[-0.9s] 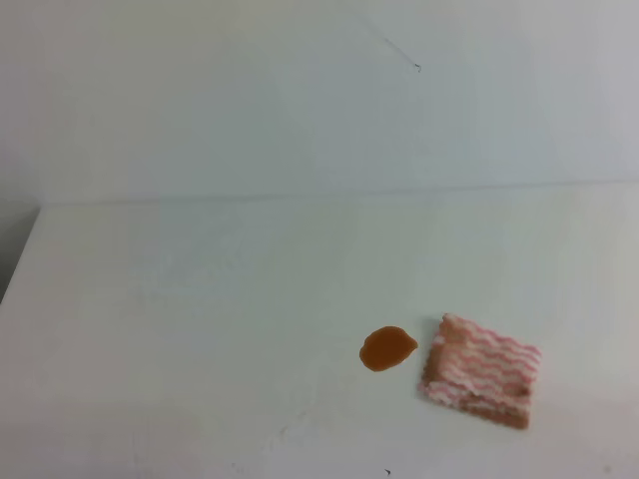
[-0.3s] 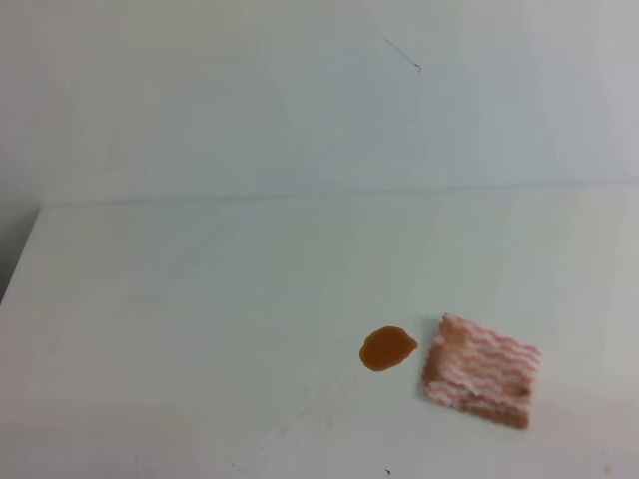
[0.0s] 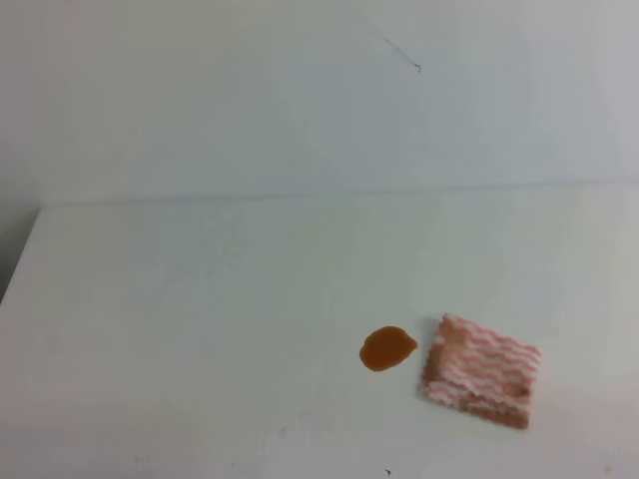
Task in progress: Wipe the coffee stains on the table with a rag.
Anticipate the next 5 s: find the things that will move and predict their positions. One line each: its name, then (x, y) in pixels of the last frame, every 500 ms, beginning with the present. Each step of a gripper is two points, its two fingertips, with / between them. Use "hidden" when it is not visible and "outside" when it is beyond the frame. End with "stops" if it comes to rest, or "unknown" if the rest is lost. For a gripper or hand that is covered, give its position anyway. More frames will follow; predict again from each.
pink and white striped rag: (481, 370) (481, 370) (481, 370) (481, 370) (481, 370) (481, 370) (481, 370) (475, 359) (483, 308) (357, 354) (326, 387)
robot's right gripper: outside outside outside outside outside (596, 315)/(624, 295) (468, 362)/(505, 313) (480, 365)/(495, 346) (484, 305)/(487, 303) (364, 354)/(368, 352) (347, 370)/(351, 367)

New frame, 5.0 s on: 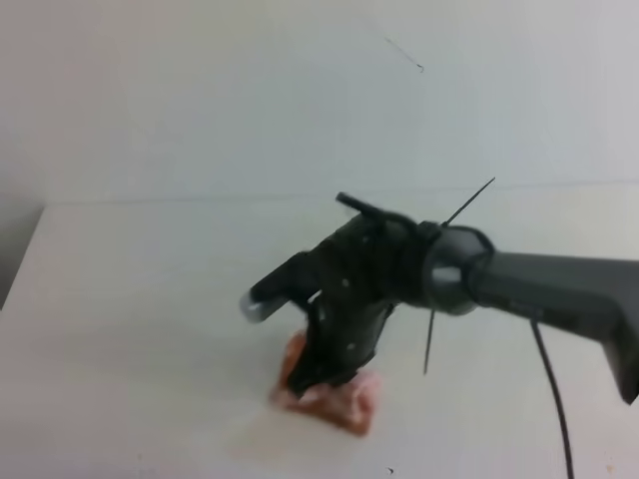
pink and white striped rag: (326, 387) (517, 294) (336, 404) (323, 414) (506, 295) (509, 328) (487, 374) stops
robot's right gripper: (347, 370)/(351, 367) (499, 297)/(504, 296) (281, 418)/(285, 414) (335, 381)/(339, 377) (512, 273)/(517, 272) (501, 295)/(508, 293) (486, 323)/(542, 301) outside outside outside outside

